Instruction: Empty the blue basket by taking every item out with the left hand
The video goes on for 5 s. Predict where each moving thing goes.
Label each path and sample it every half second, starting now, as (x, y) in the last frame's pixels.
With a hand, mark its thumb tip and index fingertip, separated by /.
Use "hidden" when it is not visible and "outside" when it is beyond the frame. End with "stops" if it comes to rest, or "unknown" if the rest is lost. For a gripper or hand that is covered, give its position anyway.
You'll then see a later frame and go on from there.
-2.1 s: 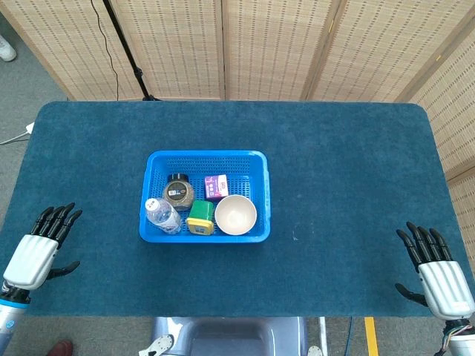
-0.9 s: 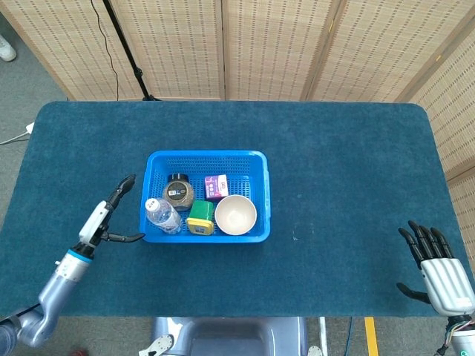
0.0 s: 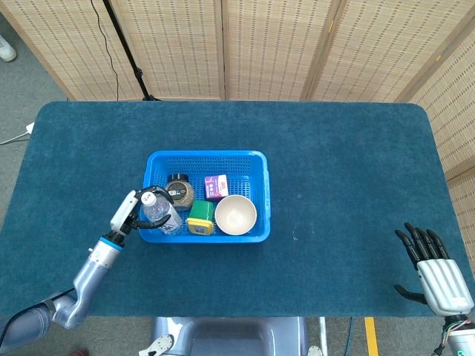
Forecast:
clear water bottle: (161, 212) (123, 190) (86, 176) (99, 177) (107, 185) stops
left robot hand: (171, 215)/(173, 202) (132, 196)/(136, 179) (98, 175)/(97, 163) (104, 170)/(94, 146) (105, 179)/(87, 133) (131, 211)/(134, 155) (165, 225)/(182, 175) (175, 226)/(193, 178) (183, 231)/(204, 184) (188, 231)/(206, 191) (189, 224)/(201, 195)

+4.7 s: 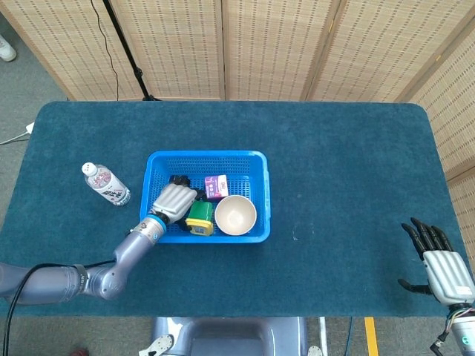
green tub with yellow lid: (200, 218) (196, 205) (188, 192) (141, 212) (109, 229) (105, 236) stops
left robot hand: (191, 228)/(205, 197) (188, 219)/(197, 194) (182, 210)/(183, 193) (134, 229)/(135, 213) (98, 246)/(107, 216) (100, 248)/(118, 195) (147, 235)/(170, 181) (183, 223)/(202, 173) (207, 212)/(223, 168) (226, 210)/(237, 187) (236, 207)/(244, 191)
right robot hand: (398, 280)/(402, 224) (397, 281)/(400, 225) (396, 283)/(399, 226) (392, 286)/(394, 229) (390, 288)/(391, 231) (389, 289)/(390, 231) (391, 286)/(393, 230) (392, 284)/(394, 228) (392, 283)/(394, 227) (396, 279)/(401, 222) (399, 277)/(404, 221)

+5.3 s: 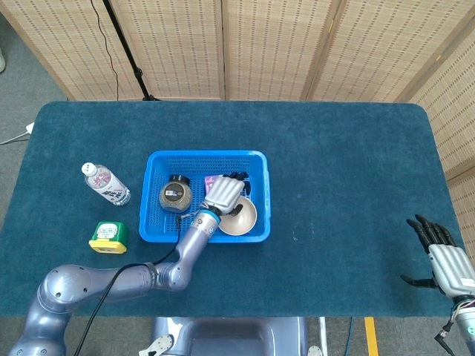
beige bowl: (235, 215) (233, 214) (239, 217) (237, 206) (190, 203) (145, 227) (135, 251) (142, 263) (153, 260) (148, 263) (148, 263)
left robot hand: (242, 205)/(249, 193) (247, 202)/(251, 200) (249, 201)/(253, 199) (249, 188)/(252, 186) (203, 183)/(208, 182) (159, 208)/(163, 207) (152, 233)/(156, 232) (153, 259)/(168, 242) (159, 258)/(188, 216) (177, 222)/(198, 176) (207, 213)/(225, 170)
right robot hand: (401, 276)/(407, 220) (401, 274)/(407, 219) (401, 275)/(407, 219) (398, 279)/(402, 222) (393, 282)/(396, 225) (390, 285)/(391, 228) (389, 285)/(391, 228) (389, 285)/(391, 228) (390, 284)/(391, 228) (392, 283)/(394, 227) (394, 281)/(397, 225)

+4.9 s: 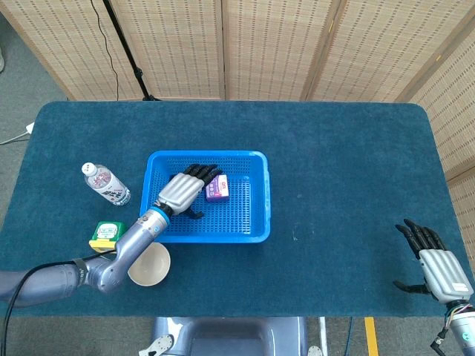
small purple carton: (217, 188) (217, 188) (217, 188) (220, 200) (226, 195) (207, 171) (138, 135) (84, 133) (70, 141) (86, 145) (81, 134)
left robot hand: (204, 214)/(222, 171) (220, 208)/(235, 168) (224, 211)/(238, 171) (229, 209)/(234, 192) (237, 202)/(239, 191) (217, 182)/(218, 168) (151, 143)/(148, 128) (99, 136)/(94, 124) (84, 145)/(79, 128) (104, 161)/(95, 107) (134, 177)/(137, 116)
right robot hand: (393, 282)/(396, 225) (396, 279)/(402, 222) (399, 277)/(404, 221) (401, 276)/(406, 220) (399, 278)/(405, 221) (395, 281)/(398, 224) (391, 283)/(393, 227) stops

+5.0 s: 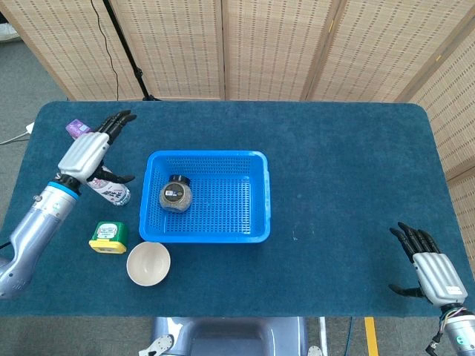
spice jar with black lid: (176, 194) (176, 194) (176, 194) (178, 191) (178, 191) (183, 183) (203, 191) (226, 245) (232, 276) hidden (243, 260)
left robot hand: (134, 177)/(137, 116) (184, 223)/(205, 171) (187, 216)/(201, 168) (184, 210)/(195, 167) (184, 211)/(194, 184) (191, 202)/(198, 177) (208, 214)/(223, 182) (219, 265)/(250, 239) (226, 283)/(258, 279) (232, 280)/(268, 272) (207, 270)/(252, 243)
right robot hand: (389, 285)/(390, 228) (391, 283)/(394, 227) (395, 281)/(399, 224) (395, 281)/(399, 224) (396, 280)/(400, 223) (396, 280)/(400, 223) (393, 282)/(396, 225) stops

